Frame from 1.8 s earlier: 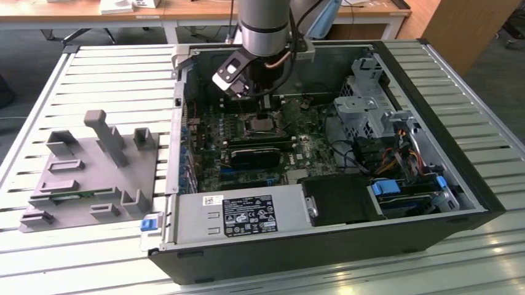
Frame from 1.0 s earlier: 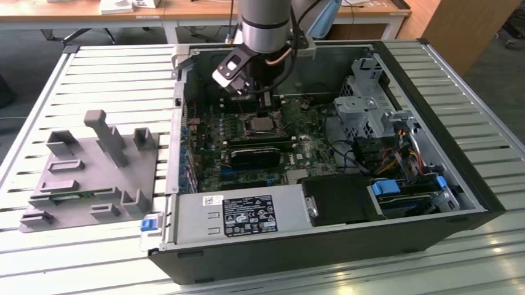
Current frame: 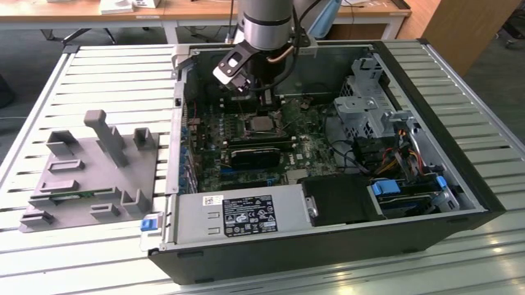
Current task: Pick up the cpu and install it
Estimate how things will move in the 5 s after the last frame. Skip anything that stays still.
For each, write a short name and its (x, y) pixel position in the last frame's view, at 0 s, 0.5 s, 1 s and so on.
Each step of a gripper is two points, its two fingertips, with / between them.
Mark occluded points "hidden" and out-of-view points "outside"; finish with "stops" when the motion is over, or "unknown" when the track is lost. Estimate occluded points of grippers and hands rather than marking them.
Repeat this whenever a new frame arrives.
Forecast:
gripper: (263, 120)/(263, 119) (262, 117)/(262, 117) (263, 112)/(262, 111) (263, 108)/(263, 108) (263, 109)/(263, 109) (264, 112)/(263, 111) (268, 111)/(268, 111) (273, 111)/(273, 111) (273, 110)/(273, 110) (276, 110)/(276, 110) (281, 109)/(281, 109)

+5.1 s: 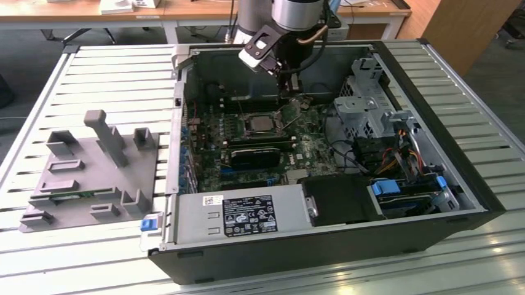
gripper: (282, 109)/(282, 109) (287, 108)/(287, 108) (290, 108)/(290, 108) (292, 108)/(292, 108) (292, 108)/(292, 108) (294, 108)/(294, 108) (295, 108)/(295, 108) (297, 107)/(297, 107) (300, 107)/(300, 106) (304, 107)/(304, 107) (306, 107)/(306, 107)

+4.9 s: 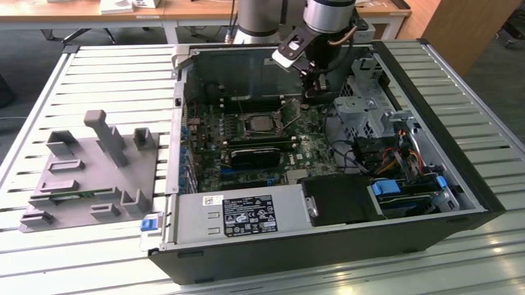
gripper: (306, 107)/(306, 107) (306, 108)/(306, 108) (306, 111)/(306, 110) (303, 111)/(303, 111) (299, 112)/(299, 111) (297, 112)/(297, 112) (295, 112)/(295, 112) (294, 112)/(294, 112) (292, 113)/(292, 113) stops

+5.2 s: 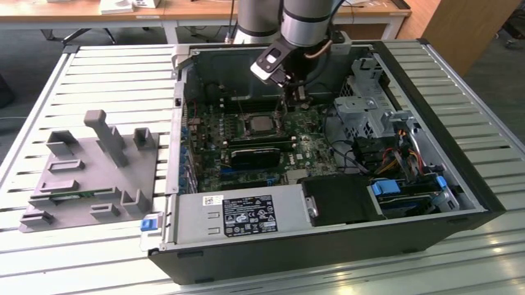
metal CPU socket load plate: (279, 111) (278, 111) (276, 111) (275, 111) (273, 111) (271, 112) (269, 113) (266, 115) (265, 116) stops
gripper: (289, 115)/(289, 115) (287, 116)/(287, 116) (285, 117)/(285, 117) (282, 118)/(282, 118) (278, 119)/(278, 119) (274, 120)/(274, 119) (271, 120)/(271, 120) (266, 121)/(266, 121) (262, 122)/(262, 122) stops

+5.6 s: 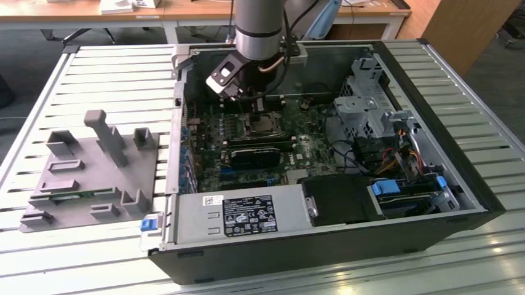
gripper: (256, 125)/(256, 125) (254, 126)/(254, 126) (254, 127)/(254, 127) (254, 128)/(254, 128) (256, 128)/(256, 128) (256, 126)/(256, 125) (257, 125)/(257, 125) (260, 125)/(260, 124) (264, 124)/(264, 124) stops

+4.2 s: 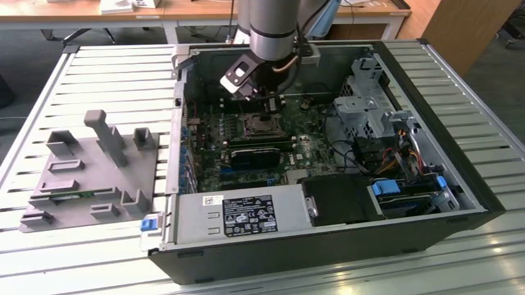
gripper: (265, 124)/(265, 124) (267, 124)/(267, 124) (267, 124)/(267, 124) (268, 123)/(267, 123) (268, 123)/(268, 122) (268, 120)/(268, 120) (268, 116)/(268, 116) (269, 110)/(269, 110) (269, 104)/(269, 104) stops

